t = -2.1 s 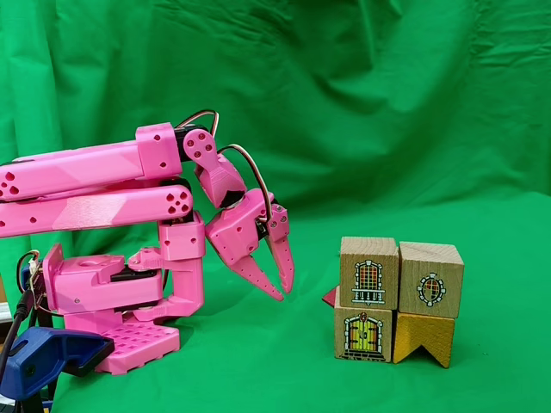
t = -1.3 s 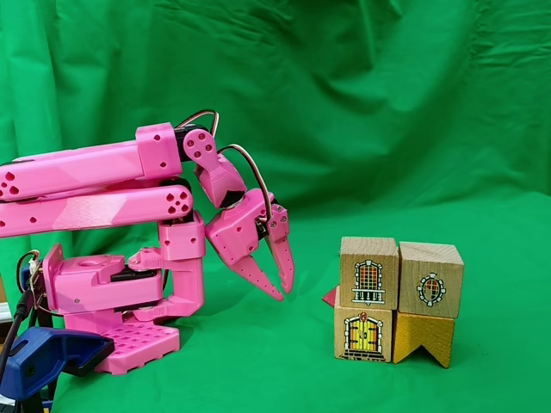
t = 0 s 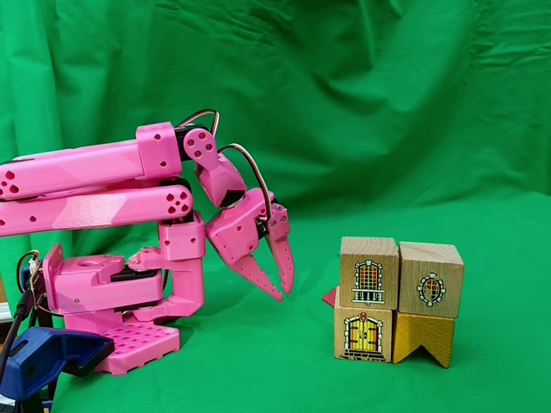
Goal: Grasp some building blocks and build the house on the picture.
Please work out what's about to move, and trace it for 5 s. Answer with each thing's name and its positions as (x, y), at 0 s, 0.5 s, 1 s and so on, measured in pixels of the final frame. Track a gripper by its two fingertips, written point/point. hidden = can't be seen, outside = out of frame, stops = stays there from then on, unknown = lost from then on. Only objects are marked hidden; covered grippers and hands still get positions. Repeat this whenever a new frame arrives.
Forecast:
pink gripper: (282, 299)/(288, 293) (317, 210)/(321, 201) (327, 208)/(330, 199) (334, 207)/(332, 202) (368, 194)/(365, 191) (402, 211)/(398, 209) (409, 219)/(405, 216) (417, 226)/(412, 224) (404, 246)/(395, 247) (391, 261)/(381, 262) (378, 273)/(368, 273)

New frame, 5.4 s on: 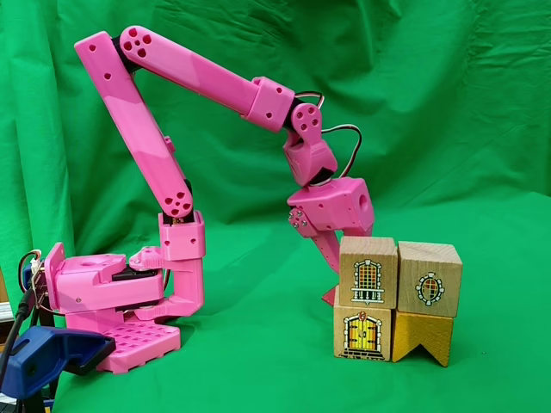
red wedge block: (372, 291) (372, 291) (372, 291) (372, 291) (372, 291) (372, 291) (372, 291) (372, 291) hidden hidden (415, 195)
pink gripper: (368, 282)/(357, 282) (379, 263)/(368, 264) (392, 249)/(381, 250) (398, 251)/(363, 258) (404, 267)/(351, 274) (414, 278)/(354, 284) (421, 279)/(358, 285) (422, 279)/(363, 286) (420, 279)/(377, 286) (420, 279)/(379, 286) (437, 208)/(391, 220)

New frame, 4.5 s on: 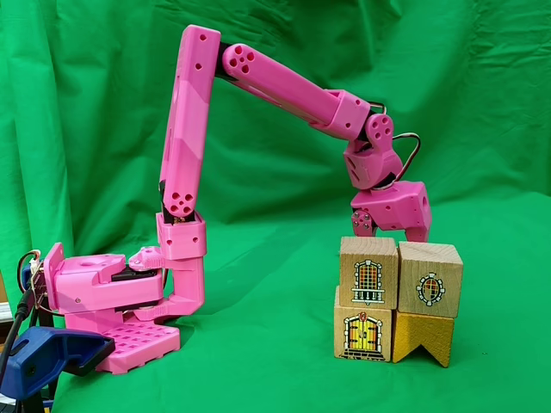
red wedge block: hidden (415, 195) (418, 151) (414, 117) (409, 104) (405, 107) (417, 132) (432, 146) (415, 179) (412, 186) (408, 188)
pink gripper: (420, 279)/(379, 286) (437, 208)/(391, 220) (446, 129)/(397, 152) (440, 91)/(394, 118) (435, 88)/(399, 96) (430, 92)/(399, 97) (442, 122)/(416, 117) (453, 136)/(435, 126) (435, 176)/(421, 161) (434, 185)/(421, 169) (429, 189)/(418, 173)

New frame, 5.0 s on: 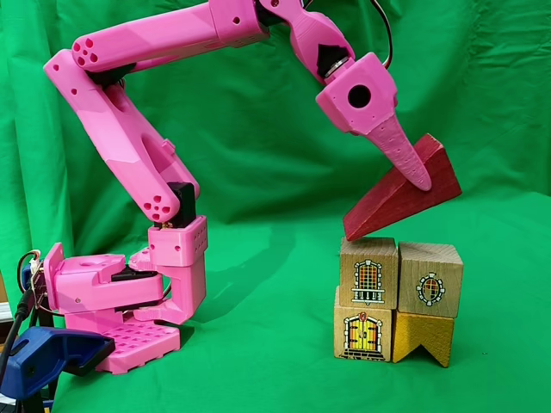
red wedge block: (408, 188) (407, 187) (398, 197) (389, 208) (402, 195) (416, 194) (434, 199) (392, 213) (405, 213) (416, 214) (422, 235)
pink gripper: (429, 189)/(418, 173) (421, 193)/(420, 168) (414, 203)/(412, 179) (407, 213)/(405, 189) (422, 200)/(417, 176) (435, 198)/(431, 174) (454, 205)/(450, 181) (411, 224)/(412, 198) (426, 225)/(425, 200) (436, 226)/(435, 200) (434, 225)/(430, 193)

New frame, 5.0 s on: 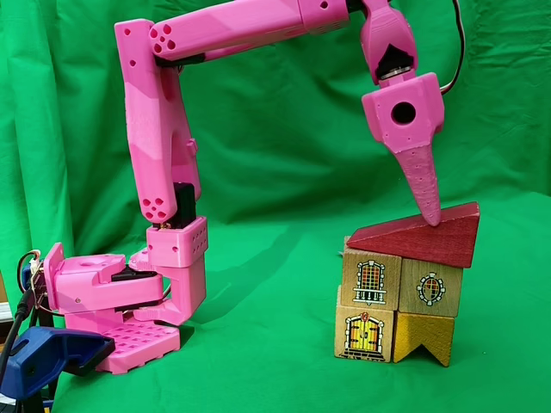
pink gripper: (434, 225)/(430, 193) (402, 194)/(405, 169) (418, 187)/(413, 169) (460, 203)/(449, 181) (478, 231)/(457, 202) (481, 235)/(460, 209) (479, 231)/(463, 211) (478, 230)/(465, 211) (477, 213)/(465, 198) (464, 159)/(446, 146) (392, 164)/(383, 156)

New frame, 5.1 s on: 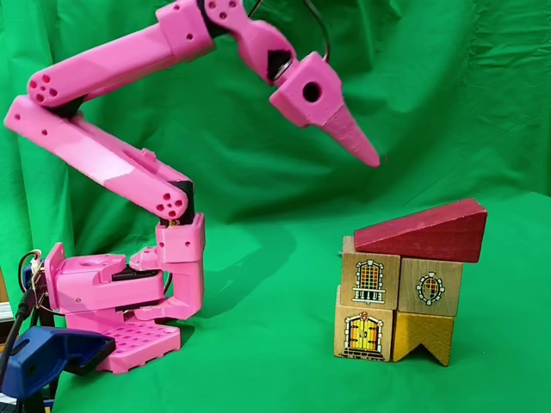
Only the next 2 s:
pink gripper: (377, 165)/(371, 157) (343, 218)/(339, 211) (309, 270)/(307, 264) (308, 278)/(306, 272) (306, 286)/(303, 280)

